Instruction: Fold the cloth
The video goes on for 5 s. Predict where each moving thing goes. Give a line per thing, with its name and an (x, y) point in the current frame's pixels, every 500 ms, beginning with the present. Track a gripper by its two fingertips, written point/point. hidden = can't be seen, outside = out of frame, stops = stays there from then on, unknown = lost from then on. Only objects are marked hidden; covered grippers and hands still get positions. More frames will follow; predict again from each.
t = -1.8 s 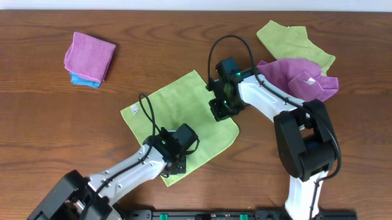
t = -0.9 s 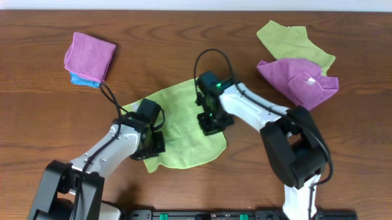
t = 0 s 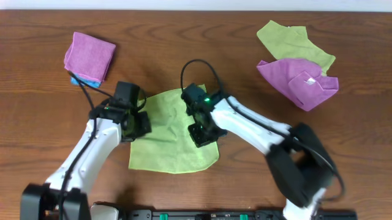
light green cloth: (173, 131) (173, 131) (173, 131) (173, 131) (178, 128) (186, 122) stops
robot's left gripper: (140, 128)/(141, 128) (136, 114)/(137, 114) (136, 115)/(136, 115) (135, 113)/(136, 113) (136, 114)/(136, 113) (138, 109)/(138, 109) (140, 114)/(140, 114) (134, 141)/(134, 140) (139, 171)/(146, 167) (138, 171)/(149, 165) (138, 167)/(149, 161)
robot's right gripper: (202, 140)/(202, 140) (197, 96)/(197, 96) (196, 89)/(196, 89) (196, 96)/(196, 96) (202, 97)/(202, 97) (218, 90)/(218, 90) (220, 82)/(220, 82) (235, 112)/(239, 112) (229, 152)/(237, 152) (225, 165)/(232, 165) (225, 162)/(232, 162)

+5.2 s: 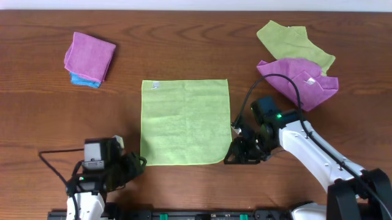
light green cloth: (186, 122) (186, 122) (186, 122) (186, 122) (186, 122) (186, 122) (186, 122) (184, 109) (185, 98) stops
robot's left gripper: (135, 168)/(145, 161) (139, 170)/(147, 164) (142, 166)/(146, 163) (144, 165)/(145, 165) (144, 165)/(145, 165) (144, 165)/(145, 165) (146, 163)/(147, 163) (137, 110)/(137, 110) (142, 82)/(142, 82) (148, 88)/(148, 88) (144, 103)/(145, 102)
robot's right gripper: (225, 162)/(232, 162) (224, 161)/(231, 161) (224, 160)/(230, 161) (225, 162)/(233, 162) (226, 156)/(233, 157) (227, 156)/(232, 157) (228, 156)/(228, 156) (221, 109)/(221, 109) (221, 85)/(221, 85) (229, 83)/(229, 83) (224, 96)/(224, 96)

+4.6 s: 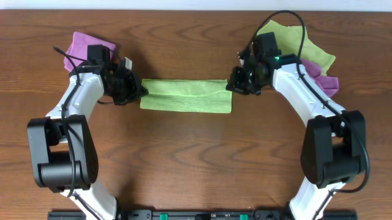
light green cloth: (186, 96) (186, 96) (186, 96) (186, 96) (186, 97) (187, 101) (187, 106) (187, 107) (187, 107) (186, 108) (207, 109)
robot's left gripper: (147, 93)/(147, 93) (142, 105)/(143, 105) (137, 99)/(139, 99) (149, 89)/(149, 89) (149, 100)/(150, 100) (150, 106)/(150, 106) (149, 113)/(150, 112) stops
robot's right gripper: (227, 88)/(227, 88) (225, 97)/(226, 98) (231, 90)/(231, 90) (226, 82)/(226, 82) (227, 83)/(227, 83) (216, 100)/(216, 100) (221, 114)/(221, 114) (235, 87)/(253, 88) (227, 111)/(240, 113) (215, 109)/(226, 112) (230, 112)/(230, 112)

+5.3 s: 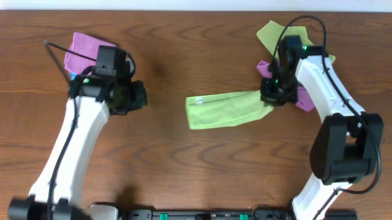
light green cloth: (228, 109) (221, 110) (218, 109) (217, 109) (217, 109) (217, 108) (211, 106) (206, 104) (161, 81) (82, 39) (83, 36)
robot's left gripper: (140, 101)/(140, 101) (133, 107)/(133, 106) (133, 108)/(133, 108) (129, 103)/(138, 101) (158, 112)/(180, 106) (185, 119)/(205, 112) (190, 118)/(208, 109) (197, 121)/(197, 121) (147, 42)/(147, 42) (73, 35)/(73, 35) (80, 35)/(80, 35)
robot's right gripper: (268, 103)/(268, 103) (223, 107)/(223, 107) (205, 114)/(212, 112) (200, 108)/(200, 108) (247, 89)/(247, 89) (251, 105)/(251, 105) (234, 106)/(234, 106) (233, 112)/(233, 112) (247, 93)/(247, 93) (245, 91)/(245, 91) (236, 93)/(236, 93)

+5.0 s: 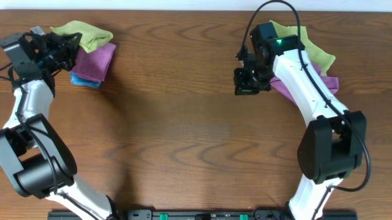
light green cloth: (84, 36) (91, 46) (91, 51) (91, 54) stops
robot's left gripper: (80, 36)/(80, 35) (90, 54)/(89, 52) (82, 81)/(79, 57) (55, 101)/(54, 75) (71, 98)/(96, 85) (109, 150)/(140, 153) (118, 163)/(145, 160) (113, 160)/(141, 157) (112, 142)/(143, 152) (111, 148)/(140, 151) (110, 151)/(139, 151)
robot's right gripper: (236, 93)/(236, 93) (235, 93)/(235, 93) (231, 96)/(231, 96) (231, 100)/(231, 100) (248, 104)/(264, 100) (250, 156)/(276, 142) (246, 163)/(274, 152) stops

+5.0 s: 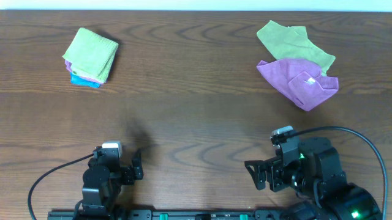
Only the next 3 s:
robot's right gripper: (246, 164)/(275, 153) (246, 163)/(275, 153) (263, 147)/(295, 136) (266, 151)/(298, 143) (264, 154)/(295, 146) stops

